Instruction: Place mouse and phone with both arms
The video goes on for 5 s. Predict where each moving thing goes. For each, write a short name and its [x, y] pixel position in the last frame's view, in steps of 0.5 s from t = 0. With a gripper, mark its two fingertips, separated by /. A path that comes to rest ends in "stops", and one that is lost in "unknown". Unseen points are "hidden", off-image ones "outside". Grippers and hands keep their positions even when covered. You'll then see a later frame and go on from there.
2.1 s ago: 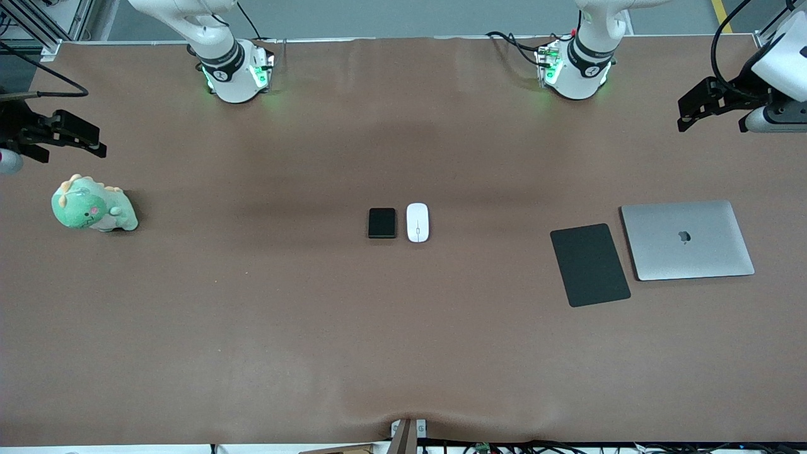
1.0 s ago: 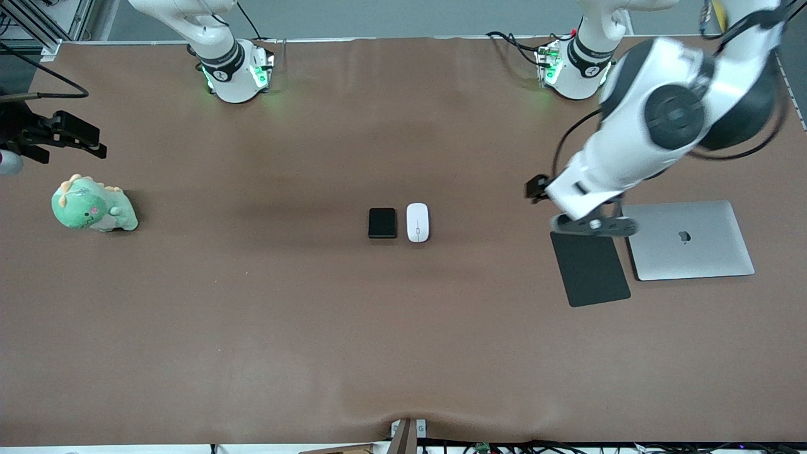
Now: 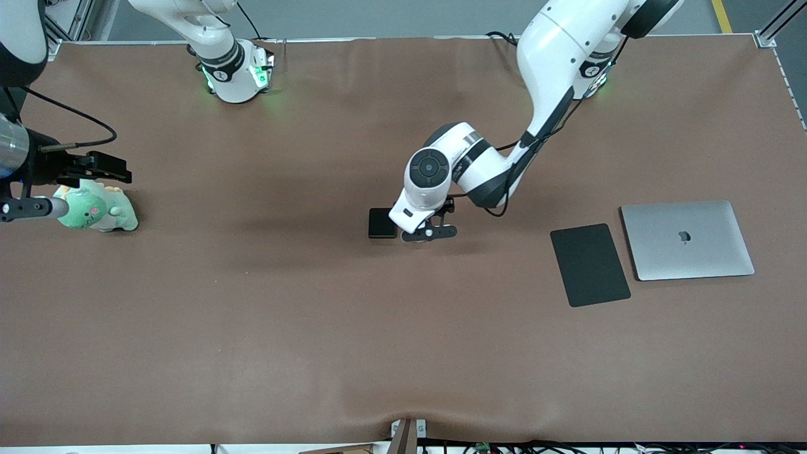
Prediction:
white computer mouse: hidden hidden hidden hidden [529, 250] [568, 255] [604, 260] [599, 262] [595, 265] stops
robot's left gripper: [406, 217]/[438, 213] [401, 220]/[430, 216] [406, 221]/[426, 218] [447, 243]/[469, 236] [531, 252]/[555, 246] [591, 254]/[613, 250] [594, 258]/[615, 255] [589, 263]/[611, 261] [581, 262]/[603, 261] [590, 271]/[625, 269] [644, 244]/[690, 240]
robot's right gripper: [81, 182]/[129, 178] [96, 193]/[143, 187] [134, 207]/[178, 200] [181, 216]/[225, 212] [231, 220]/[274, 218] [279, 223]/[320, 221] [310, 230]/[349, 227] [337, 232]/[372, 231] [353, 234]/[386, 232] [360, 230]/[392, 231] [367, 222]/[399, 223]

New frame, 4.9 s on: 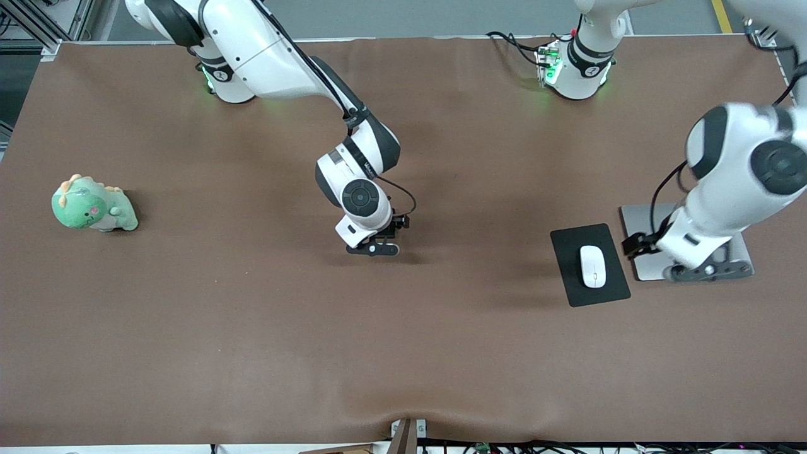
small black phone: [382, 223] [382, 224] [378, 229] [353, 236] [311, 238] [269, 238] [227, 238] [197, 231] [180, 223] stops
robot's left gripper: [632, 256]/[676, 252] [665, 185]/[717, 177] [688, 152]/[743, 148] [685, 152]/[740, 150] [689, 157]/[744, 154] [672, 151]/[728, 150] stops
robot's right gripper: [367, 223]/[398, 225] [373, 217]/[400, 219] [371, 221]/[396, 223] [346, 227]/[373, 231] [297, 233]/[325, 236] [257, 237]/[284, 237] [215, 234]/[241, 235] [181, 225]/[205, 224] [170, 219]/[194, 219] [170, 216]/[195, 216] [157, 215]/[186, 215]

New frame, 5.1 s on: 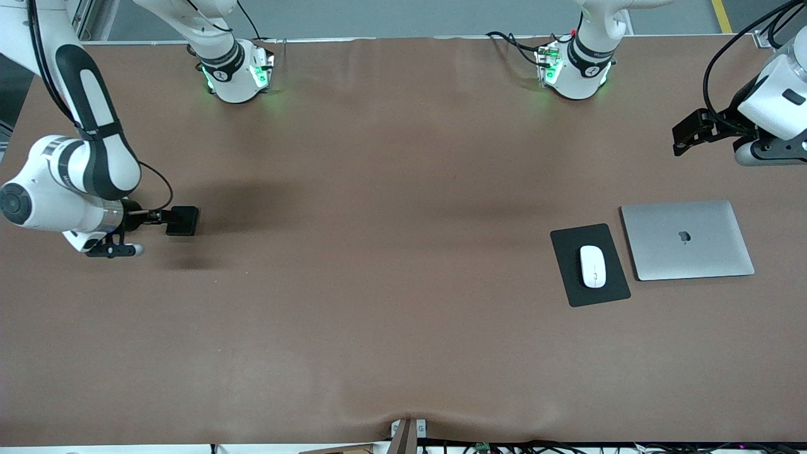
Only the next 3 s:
robot's right gripper: [150, 220]/[180, 219] [116, 239]/[151, 236] [71, 259]/[114, 252] [10, 233]/[65, 222] [22, 164]/[75, 151] [51, 143]/[100, 129] [39, 147]/[92, 134]

